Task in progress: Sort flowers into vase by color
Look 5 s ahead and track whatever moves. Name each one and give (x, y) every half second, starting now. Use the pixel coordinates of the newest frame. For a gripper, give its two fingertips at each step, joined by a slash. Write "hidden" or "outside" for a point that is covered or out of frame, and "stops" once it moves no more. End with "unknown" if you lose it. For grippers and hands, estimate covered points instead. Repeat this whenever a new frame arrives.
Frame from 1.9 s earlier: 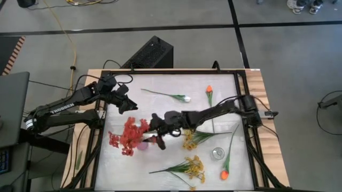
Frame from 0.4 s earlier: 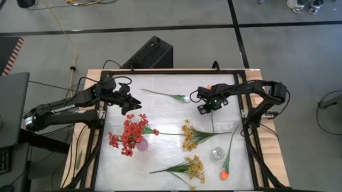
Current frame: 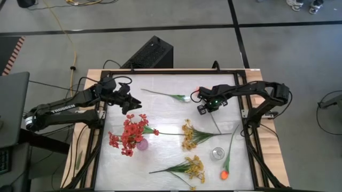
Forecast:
orange tulip: (207, 104) (208, 76) (191, 62) (152, 67) (139, 65) (137, 63) (137, 64) (133, 63) (112, 59) (109, 72) (106, 86)
robot's left gripper: (141, 103)/(142, 106) (141, 103)/(141, 106) (134, 91)/(131, 96) (140, 90)/(136, 94) (140, 82)/(137, 87) (141, 85)/(137, 90) (140, 87)/(139, 88) (138, 88)/(138, 88) (119, 82)/(119, 82) (111, 99)/(111, 99) (115, 117)/(115, 117)
robot's right gripper: (210, 110)/(210, 110) (207, 86)/(207, 86) (185, 76)/(185, 76) (148, 81)/(148, 81) (136, 80)/(136, 80) (138, 78)/(138, 78) (138, 79)/(138, 79) (137, 84)/(138, 80) (145, 81)/(146, 75) (152, 93)/(152, 86) (158, 105)/(157, 96)

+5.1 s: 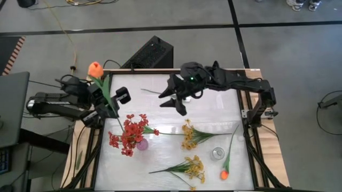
orange tulip: (105, 89) (102, 110) (106, 151) (80, 178) (120, 174) (153, 158) (147, 162) (152, 153) (152, 145) (149, 146) (150, 141)
red flower bunch: (129, 137) (129, 137) (130, 136) (129, 137) (129, 136) (131, 134) (131, 134) (131, 134) (136, 126) stops
purple vase: (142, 144) (142, 144) (142, 144) (142, 144) (142, 144) (142, 144) (142, 144) (142, 144) (145, 137) stops
robot's left gripper: (117, 117)/(117, 117) (115, 138)/(115, 138) (113, 165)/(113, 165) (103, 176)/(103, 176) (131, 172)/(131, 172) (151, 153)/(151, 153) (143, 150)/(143, 150) (144, 146)/(144, 146) (143, 141)/(143, 141) (146, 137)/(146, 137) (145, 133)/(145, 133)
robot's right gripper: (161, 106)/(160, 98) (167, 113)/(165, 104) (165, 122)/(164, 113) (162, 124)/(164, 116) (173, 125)/(175, 116) (179, 130)/(179, 120) (175, 130)/(177, 121) (169, 130)/(171, 121) stops

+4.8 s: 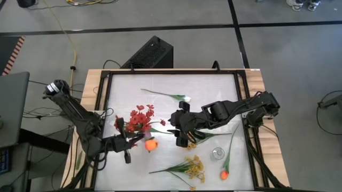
orange tulip: (150, 143) (149, 139) (149, 134) (148, 130) stops
red flower bunch: (136, 126) (136, 126) (135, 126) (134, 126) (133, 125) stops
robot's left gripper: (145, 135)/(145, 135) (146, 134)/(146, 134) (146, 133)/(146, 133) (145, 132)/(145, 132) (146, 132)/(146, 132) (145, 133)/(146, 136) (142, 128)/(143, 137) (139, 132)/(138, 141) (140, 133)/(139, 136) (139, 135)/(138, 138) (131, 137)/(130, 140)
robot's right gripper: (168, 130)/(169, 121) (168, 130)/(169, 121) (168, 130)/(169, 121) (156, 131)/(157, 120) (152, 130)/(152, 119) (150, 128)/(150, 127) (150, 128)/(150, 127) (150, 127)/(150, 126) (151, 127)/(151, 126) (159, 132)/(159, 131) (151, 136)/(151, 135)

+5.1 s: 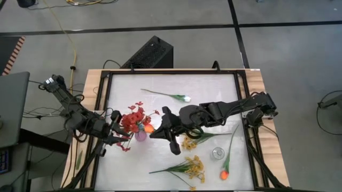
robot's left gripper: (130, 137)/(128, 140) (124, 132)/(123, 135) (126, 129)/(125, 132) (127, 130)/(126, 133) (128, 131)/(127, 134) (128, 131)/(127, 134) (129, 129)/(128, 133) (129, 129)/(128, 133) (129, 129)/(128, 133) (129, 129)/(128, 132) (130, 127)/(129, 130)
robot's right gripper: (150, 136)/(150, 135) (143, 141)/(143, 140) (142, 130)/(142, 129) (152, 128)/(152, 128) (191, 147)/(191, 146) (227, 139)/(227, 138) (232, 141)/(231, 140) (233, 145)/(233, 145) (239, 146)/(237, 143) (242, 153)/(236, 146) (237, 152)/(231, 145)

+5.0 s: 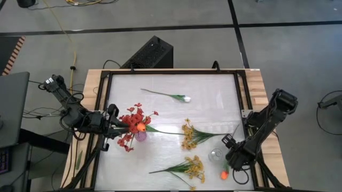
orange tulip: (229, 158) (230, 159) (230, 159) (223, 120) (191, 92) (142, 74) (138, 64) stops
robot's left gripper: (130, 127)/(129, 130) (130, 127)/(129, 130) (130, 127)/(129, 130) (128, 125)/(127, 129) (113, 108)/(112, 111) (124, 96)/(123, 99) (134, 87)/(134, 90) (135, 82)/(135, 84) (139, 82)/(139, 85) (136, 80)/(136, 83) (136, 80)/(136, 83)
robot's right gripper: (237, 152)/(231, 145) (233, 153)/(230, 150) (235, 154)/(235, 154) (221, 148)/(221, 148) (169, 109)/(169, 109) (135, 87)/(135, 87) (133, 77)/(133, 77) (136, 79)/(136, 79) (136, 76)/(136, 76) stops

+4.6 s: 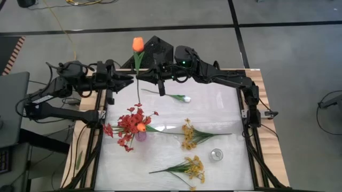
orange tulip: (138, 62) (138, 63) (138, 63) (123, 60) (106, 61) (113, 77) (118, 87) (119, 93) (126, 97) (135, 103) (136, 107)
robot's left gripper: (133, 78)/(134, 81) (138, 82)/(138, 85) (138, 84)/(138, 84) (136, 80)/(136, 80) (115, 81)/(115, 81) (121, 96)/(121, 96) (127, 105)/(127, 105) (127, 111)/(127, 111) (131, 110)/(131, 110) (137, 115)/(137, 115) (137, 118)/(137, 118)
robot's right gripper: (137, 77)/(137, 77) (137, 76)/(137, 76) (137, 78)/(136, 78) (140, 82)/(139, 75) (159, 94)/(157, 85) (160, 101)/(158, 92) (160, 109)/(159, 99) (162, 119)/(161, 108) (162, 122)/(161, 111) (162, 128)/(160, 117) (161, 130)/(160, 119)

